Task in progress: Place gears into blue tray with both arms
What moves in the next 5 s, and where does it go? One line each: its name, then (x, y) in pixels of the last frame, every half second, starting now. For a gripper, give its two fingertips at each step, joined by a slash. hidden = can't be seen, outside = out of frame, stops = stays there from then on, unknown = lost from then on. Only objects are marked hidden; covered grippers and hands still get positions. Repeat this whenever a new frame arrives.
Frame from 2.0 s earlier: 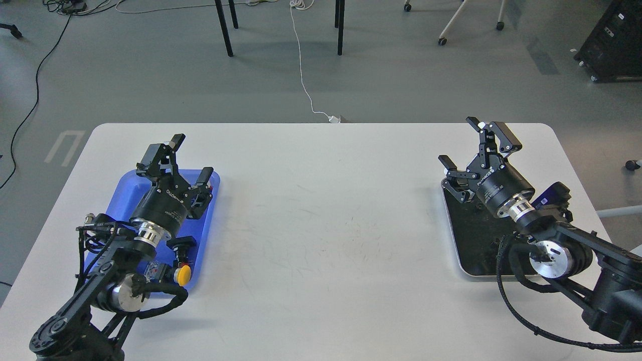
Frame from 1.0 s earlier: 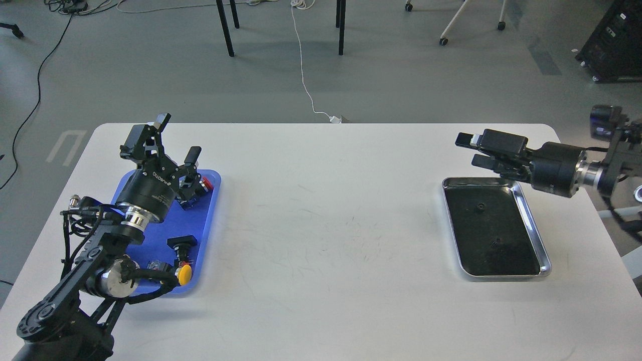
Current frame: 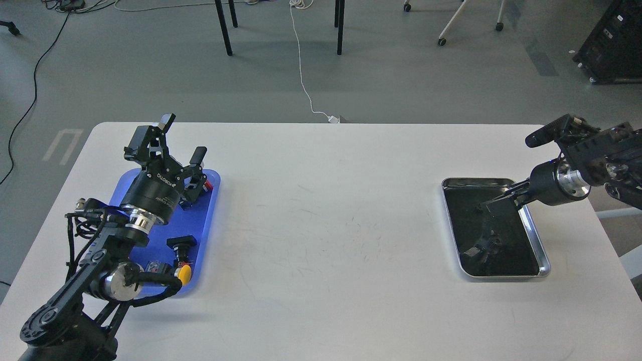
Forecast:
small black gear: (480, 207) hidden hidden hidden (476, 206) (439, 197) (403, 189) (345, 206) (324, 233) (326, 240) (327, 241)
robot's right gripper: (485, 208)/(514, 191) (472, 209)/(499, 191) (473, 213)/(493, 200) (477, 213)/(491, 205) (477, 211)/(484, 207) (471, 208)/(476, 206) (442, 176)/(446, 173) (343, 209)/(347, 205) (320, 239)/(324, 233) (324, 245)/(329, 237) (322, 253)/(336, 229)

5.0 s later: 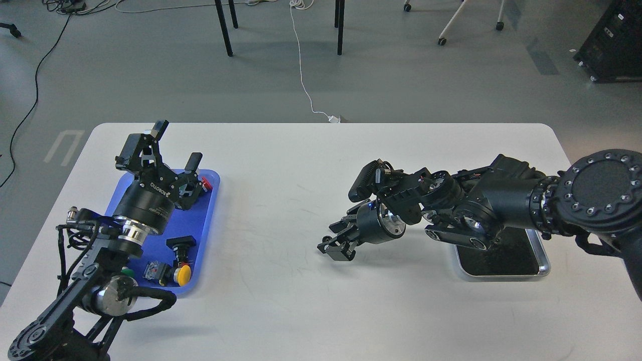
small black gear: (327, 241) (327, 241) (327, 241) (327, 241) hidden (327, 241) (327, 241) (327, 241) (266, 185) (160, 210) (142, 217)
robot's left gripper: (163, 124)/(197, 153) (163, 124)/(196, 153) (202, 112)/(222, 142) (339, 220)/(318, 195) (347, 247)/(334, 218) (337, 249)/(328, 230) (337, 247)/(332, 235) (331, 239)/(328, 234) (268, 181)/(265, 175) (159, 214)/(154, 209) (148, 218)/(139, 211)
robot's right gripper: (322, 253)/(336, 229) (340, 167)/(366, 156) (450, 114)/(440, 147) (514, 138)/(484, 171) (526, 137)/(497, 171) (526, 138)/(496, 172) (526, 138)/(497, 171) (527, 137)/(497, 171) (523, 140)/(494, 174) stops

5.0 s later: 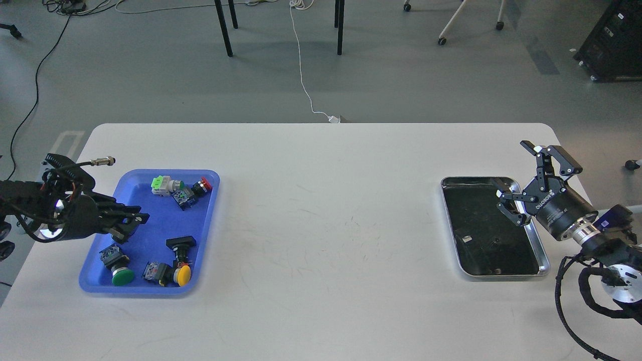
small black gear: (141, 218) hidden (137, 231) (137, 231) hidden hidden hidden hidden hidden hidden hidden
small black gear: (497, 241) (497, 241) (497, 241) (497, 241) (497, 241) (497, 241) hidden hidden hidden (492, 237) (472, 207)
robot's left gripper: (148, 220)/(137, 212) (152, 220)/(128, 201) (217, 99)/(205, 117) (197, 102)/(217, 136) (196, 109)/(222, 142) (191, 106)/(219, 139) stops
robot's right gripper: (523, 143)/(494, 176) (522, 145)/(494, 179) (523, 144)/(495, 178) (520, 134)/(506, 171) (507, 205)/(536, 195) (498, 238)/(522, 216) (489, 247)/(508, 229) (489, 251)/(505, 235) (493, 247)/(500, 240) (493, 245)/(498, 239) (471, 205)/(476, 199)

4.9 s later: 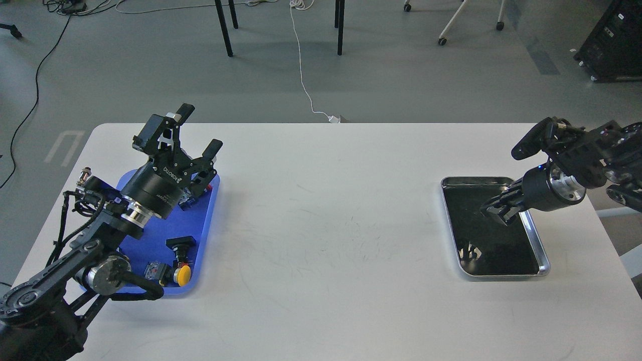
small black gear: (488, 208) (394, 205) (342, 225) (328, 240) stops
robot's left gripper: (189, 108)/(217, 140) (185, 103)/(214, 136) (181, 102)/(211, 135) (181, 108)/(211, 141) (182, 109)/(211, 142) (178, 107)/(208, 140) (229, 120)/(239, 147) (326, 215)/(306, 184) (318, 243)/(305, 215) (329, 250)/(316, 224) (331, 245)/(325, 234)
robot's right gripper: (484, 213)/(489, 207) (383, 198)/(388, 191) (332, 238)/(336, 230) (326, 247)/(330, 239) (323, 255)/(334, 233) (353, 217)/(374, 197) (411, 119)/(413, 149) (492, 106)/(463, 141) (508, 113)/(479, 148) (508, 115)/(480, 150) (509, 119)/(481, 154)

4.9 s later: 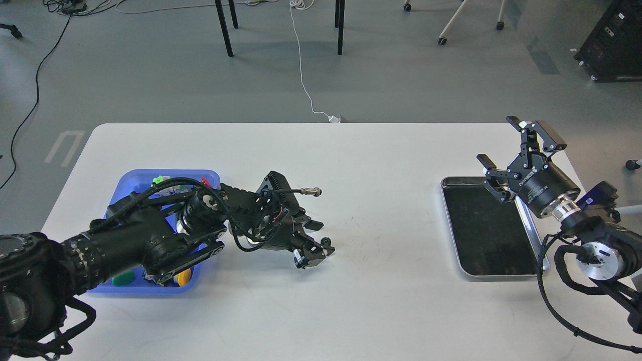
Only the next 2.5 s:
small black gear: (326, 242) (310, 221) (284, 198) (217, 192) (182, 201) (150, 210)
robot's left gripper: (332, 249)/(323, 232) (329, 242)/(327, 238) (287, 198)/(284, 194) (168, 184)/(163, 181) (148, 209)/(141, 206) (158, 212)/(131, 203)

